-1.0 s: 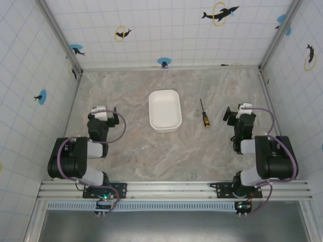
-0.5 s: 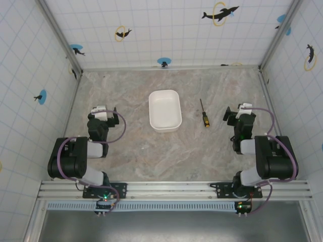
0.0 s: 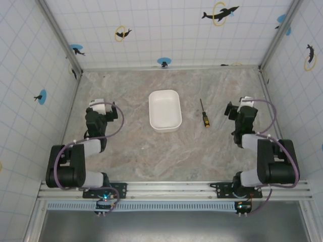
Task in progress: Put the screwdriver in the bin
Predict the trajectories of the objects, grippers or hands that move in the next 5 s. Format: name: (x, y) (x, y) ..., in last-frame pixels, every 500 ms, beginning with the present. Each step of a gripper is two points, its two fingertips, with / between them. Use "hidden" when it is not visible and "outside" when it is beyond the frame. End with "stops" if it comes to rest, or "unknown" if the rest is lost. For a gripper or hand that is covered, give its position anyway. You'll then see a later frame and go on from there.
black and yellow screwdriver: (204, 115) (204, 115) (204, 115) (204, 115) (204, 115) (196, 99) (182, 87) (162, 97) (165, 107) (165, 109) (165, 113)
robot's left gripper: (96, 104)/(114, 103) (106, 103)/(121, 100) (120, 112)/(132, 108) (121, 116)/(133, 111) (123, 117)/(135, 112) (123, 118)/(135, 114) (123, 112)/(135, 108) (123, 111)/(135, 108) (122, 111)/(135, 108) stops
robot's right gripper: (230, 102)/(248, 106) (217, 99)/(234, 102) (198, 112)/(214, 113) (201, 117)/(212, 117) (202, 119)/(209, 119) (203, 117)/(206, 118) (178, 90)/(182, 91) (163, 105)/(167, 105) (164, 113)/(168, 113) (164, 115)/(168, 115) (163, 116)/(167, 116)

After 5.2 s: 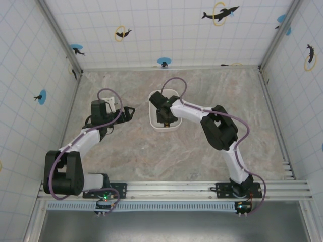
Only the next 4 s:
robot's left gripper: (121, 113)/(134, 110) (121, 113)/(134, 110) (112, 106)/(127, 104) (99, 99)/(117, 98) (95, 102)/(113, 101) (93, 103)/(112, 102) (97, 111)/(115, 110) stops
robot's right gripper: (164, 119)/(168, 119) (162, 119)/(170, 119) (159, 108)/(172, 107) (211, 95)/(226, 93) (230, 112)/(245, 114) (230, 110)/(244, 112) (230, 109)/(245, 111) stops

